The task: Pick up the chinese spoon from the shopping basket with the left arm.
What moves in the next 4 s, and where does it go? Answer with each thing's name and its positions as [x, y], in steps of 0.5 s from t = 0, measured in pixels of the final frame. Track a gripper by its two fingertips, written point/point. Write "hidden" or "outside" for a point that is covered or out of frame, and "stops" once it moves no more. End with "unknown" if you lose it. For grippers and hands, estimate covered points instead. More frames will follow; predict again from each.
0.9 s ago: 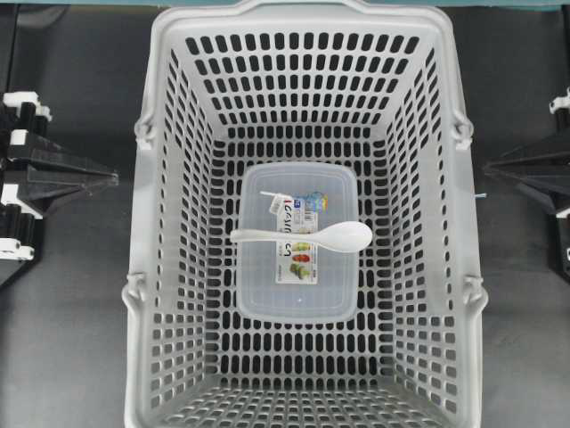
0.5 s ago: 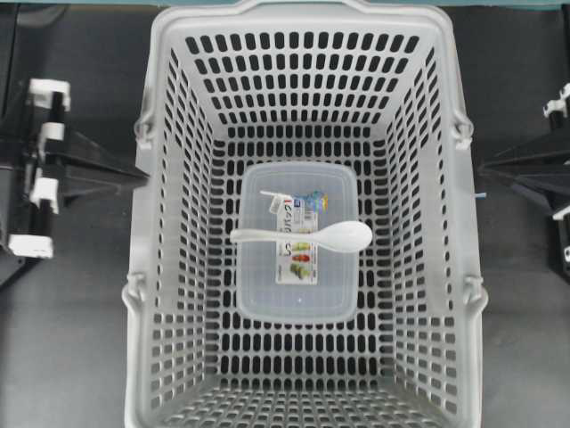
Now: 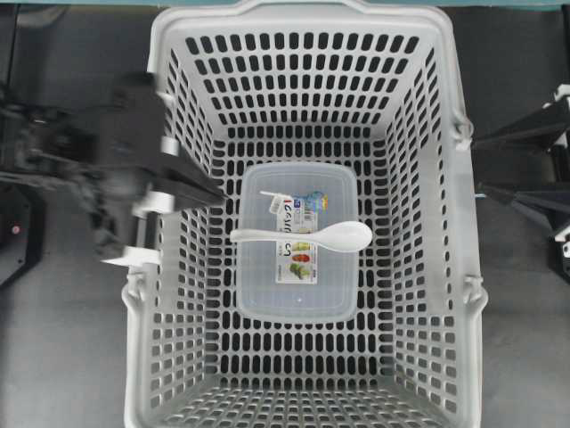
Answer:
white chinese spoon: [307, 236] [307, 236] [307, 236] [307, 238] [304, 245] [320, 220] [314, 206] stops
robot's left gripper: [230, 195]/[230, 201] [287, 193]/[280, 257] [308, 211]/[302, 269] [303, 221]/[296, 272] [302, 240]/[300, 253] [322, 209]/[320, 226] [316, 198]/[314, 215] stops

